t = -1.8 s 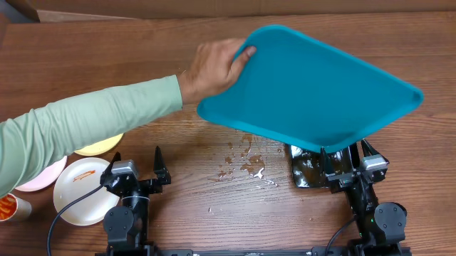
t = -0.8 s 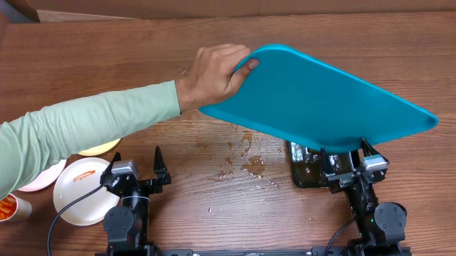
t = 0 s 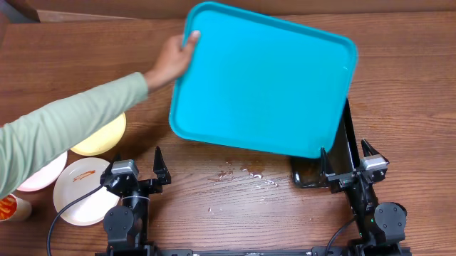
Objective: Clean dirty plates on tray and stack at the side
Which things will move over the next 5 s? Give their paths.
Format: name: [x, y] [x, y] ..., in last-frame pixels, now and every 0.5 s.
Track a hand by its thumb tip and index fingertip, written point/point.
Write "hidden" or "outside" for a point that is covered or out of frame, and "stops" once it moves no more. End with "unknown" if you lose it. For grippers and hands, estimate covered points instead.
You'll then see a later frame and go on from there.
teal tray: [263, 80] [198, 82] [197, 125] [206, 137] [215, 149] stops
white plate: [86, 191] [86, 191] [86, 191] [86, 191] [86, 191] [86, 191] [88, 191] [129, 168] [169, 151] [204, 153] [240, 156]
human hand: [197, 33]/[188, 38] [129, 53]/[126, 63] [139, 90]/[134, 98] [141, 112]/[137, 108] [142, 134]/[140, 117] [145, 133]/[142, 122] [83, 193]/[87, 203] [111, 171]/[111, 178] [139, 154]/[137, 157] [173, 154]/[174, 151] [208, 153]/[210, 145]

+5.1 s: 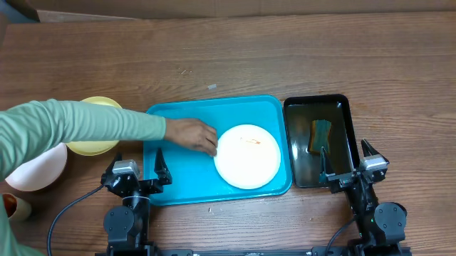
white plate: [247, 156] [256, 162] stops
yellow plate: [94, 126] [94, 126] [94, 125] [178, 109] [200, 112] [213, 114] stops
pale pink plate: [34, 159] [34, 159] [34, 159] [34, 159] [34, 159] [36, 157] [86, 158] [159, 163] [163, 162] [167, 162] [168, 161]
white cup of red sauce: [11, 208] [11, 208] [11, 208] [11, 208] [11, 208] [11, 208] [11, 208] [12, 207] [12, 206] [12, 205] [45, 191]
human hand: [214, 153]/[217, 144] [170, 106]/[175, 98] [83, 136]/[95, 149] [151, 112]/[158, 127] [112, 105]/[107, 98] [76, 123]/[72, 115] [86, 159]/[88, 168] [113, 168]/[107, 174] [77, 188]/[63, 186] [40, 207]/[18, 198] [56, 216]/[46, 169]

